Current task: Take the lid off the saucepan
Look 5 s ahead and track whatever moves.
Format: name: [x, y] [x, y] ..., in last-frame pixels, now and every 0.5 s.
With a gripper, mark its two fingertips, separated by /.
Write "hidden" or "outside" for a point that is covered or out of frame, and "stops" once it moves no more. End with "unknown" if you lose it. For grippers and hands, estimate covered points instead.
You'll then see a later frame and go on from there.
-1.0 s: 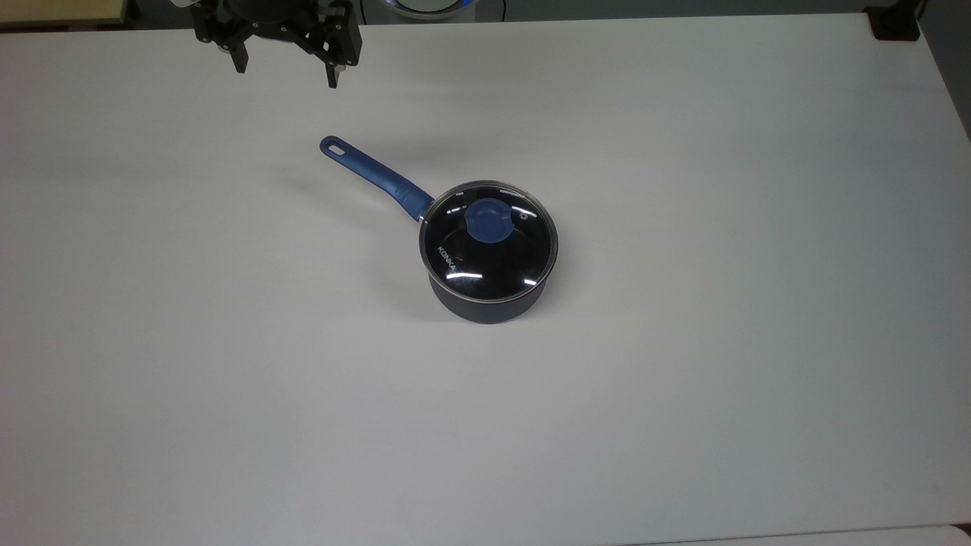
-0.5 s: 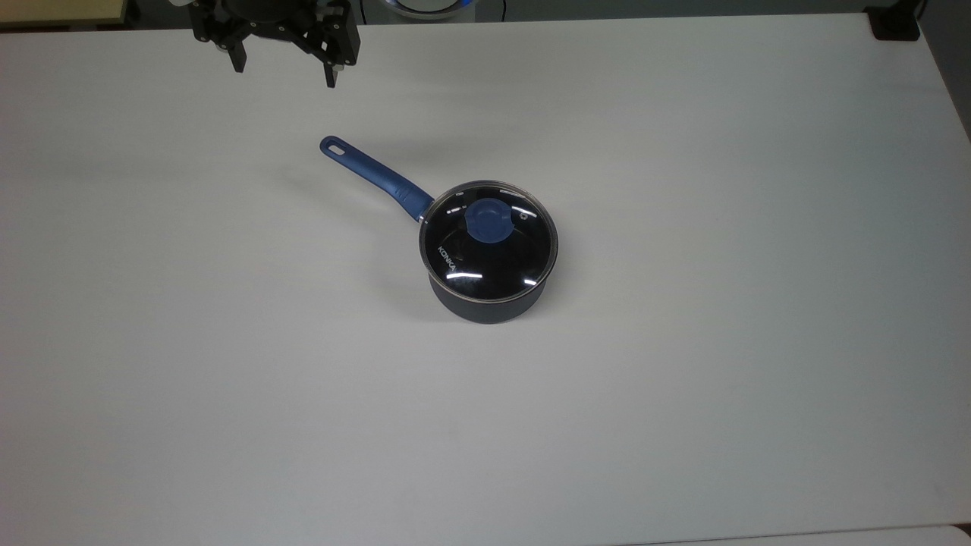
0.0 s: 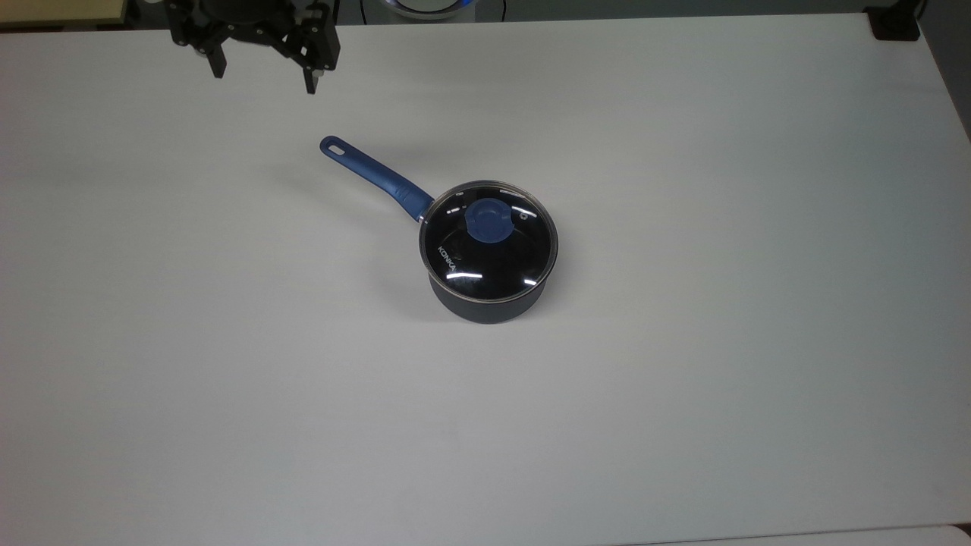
glass lid with blue knob: [489, 240] [489, 240] [489, 240] [489, 240] [489, 240] [490, 241] [471, 245] [380, 234] [253, 207] [224, 201] [232, 208]
gripper: [225, 71]/[312, 85] [226, 82]/[312, 95] [239, 93]/[325, 105] [339, 136]/[421, 135] [437, 201]/[513, 193] [475, 233]/[537, 224] [457, 237]/[504, 233] [366, 226]/[417, 224] [212, 189]/[261, 188] [198, 193]/[241, 193] [202, 195]/[253, 195]

